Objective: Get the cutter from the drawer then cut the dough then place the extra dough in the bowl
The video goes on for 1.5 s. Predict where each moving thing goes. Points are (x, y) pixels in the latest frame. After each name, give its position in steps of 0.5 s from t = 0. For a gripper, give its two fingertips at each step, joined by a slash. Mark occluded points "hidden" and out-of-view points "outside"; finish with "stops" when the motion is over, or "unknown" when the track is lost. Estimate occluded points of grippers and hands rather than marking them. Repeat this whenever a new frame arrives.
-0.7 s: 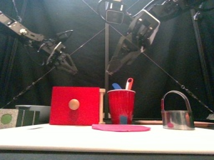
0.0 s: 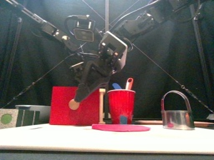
left gripper: (86, 91)/(89, 90) (88, 98)/(90, 96) (88, 99)/(91, 98) (88, 99)/(91, 98)
right gripper: (77, 102)/(75, 100) (65, 107)/(64, 105) (67, 110)/(65, 108) (70, 109)/(68, 108)

